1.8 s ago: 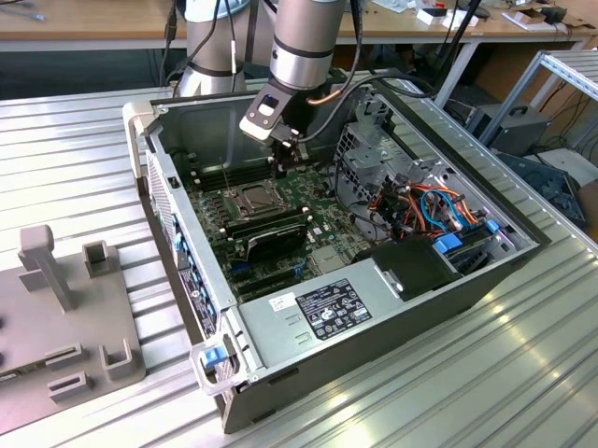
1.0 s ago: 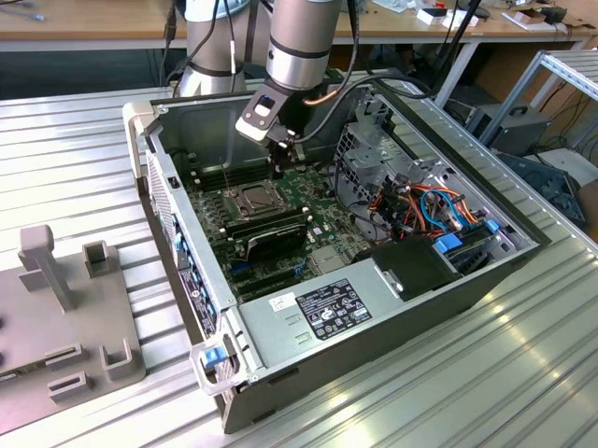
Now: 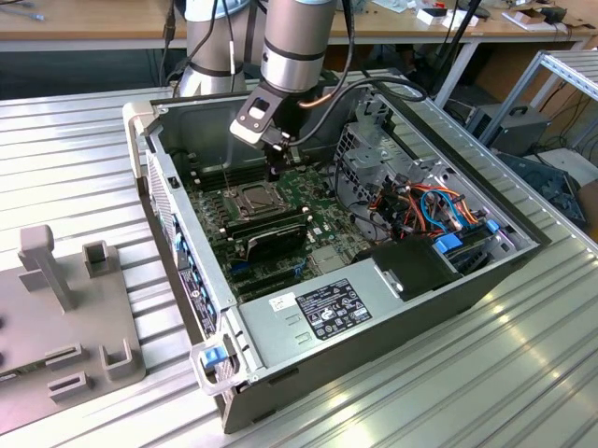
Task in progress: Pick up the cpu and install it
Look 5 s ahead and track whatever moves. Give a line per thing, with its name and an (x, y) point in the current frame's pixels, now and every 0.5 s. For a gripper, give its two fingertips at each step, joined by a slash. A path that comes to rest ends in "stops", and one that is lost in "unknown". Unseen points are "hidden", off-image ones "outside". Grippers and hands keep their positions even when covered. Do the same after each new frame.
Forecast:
gripper: (273, 178)/(273, 178) (271, 179)/(271, 179) (271, 179)/(271, 179) (270, 179)/(270, 179) (267, 181)/(267, 181) (260, 184)/(260, 183) (255, 187)/(255, 187) (252, 190)/(252, 190) (249, 193)/(249, 193) (247, 195)/(247, 194) (246, 198)/(246, 198)

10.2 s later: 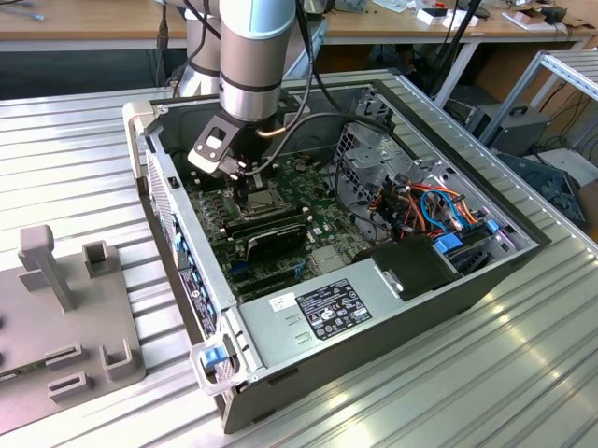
metal CPU socket lever: (225, 177) (225, 177) (225, 177) (225, 177) (225, 177) (227, 177) (231, 177) (237, 177) stops

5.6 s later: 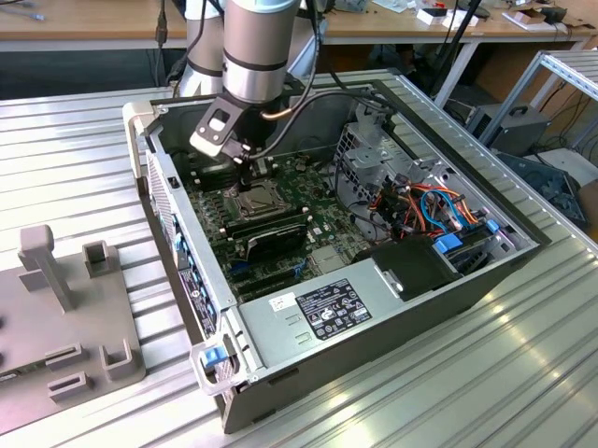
gripper: (244, 188)/(244, 188) (249, 187)/(249, 187) (260, 185)/(259, 185) stops

